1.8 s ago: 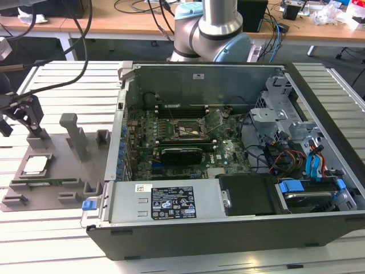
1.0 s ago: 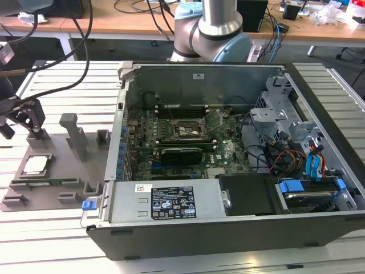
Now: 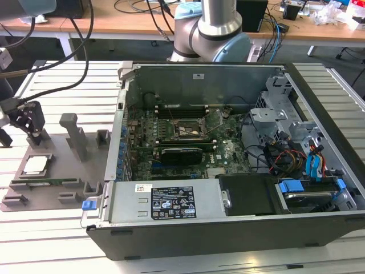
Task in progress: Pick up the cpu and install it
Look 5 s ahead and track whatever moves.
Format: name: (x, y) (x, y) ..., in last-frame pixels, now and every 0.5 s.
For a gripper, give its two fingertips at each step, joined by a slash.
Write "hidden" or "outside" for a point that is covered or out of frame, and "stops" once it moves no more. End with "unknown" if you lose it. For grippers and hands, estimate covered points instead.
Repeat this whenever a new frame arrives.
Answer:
gripper: (40, 143)/(13, 145) (40, 146)/(14, 148) (41, 147)/(14, 149) (42, 148)/(15, 150) (42, 149)/(16, 150) (43, 150)/(17, 152) (44, 151)/(17, 153) (44, 152)/(18, 153) (45, 152)/(19, 154) (45, 155)/(19, 157) (47, 161)/(21, 163)

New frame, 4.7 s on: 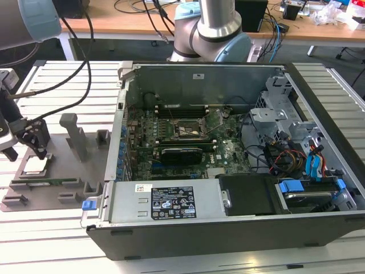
gripper: (44, 158)/(18, 159) (48, 163)/(23, 165) (49, 164)/(24, 166) (51, 164)/(26, 166) (52, 164)/(27, 167) stops

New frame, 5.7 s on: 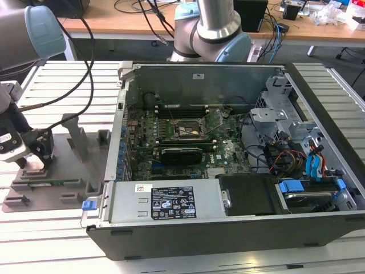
square silver CPU: (34, 163) (33, 161) (31, 159) (29, 156) (26, 154) (24, 152) (22, 150) (19, 147) (16, 143) (13, 139) (11, 136)
gripper: (48, 164)/(28, 166) (47, 162)/(27, 165) (46, 160)/(25, 162) (44, 157)/(22, 159) (41, 153)/(19, 156) (40, 151)/(18, 154) (38, 148)/(15, 151) (36, 146)/(14, 148) (34, 143)/(11, 145) (31, 139)/(8, 141) (30, 136)/(5, 139)

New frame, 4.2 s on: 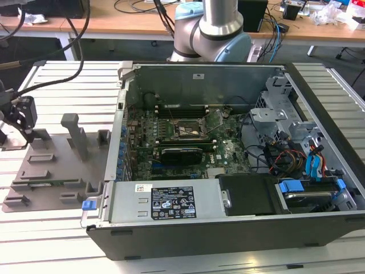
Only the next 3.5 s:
square silver CPU: (15, 142) (12, 138) (10, 134) (7, 130) (5, 127) (3, 124) (1, 120) (0, 115)
gripper: (33, 141)/(10, 144) (30, 137)/(6, 140) (28, 135)/(4, 137) (25, 130)/(0, 132) (23, 127)/outside (21, 124)/outside (18, 120)/outside (15, 115)/outside

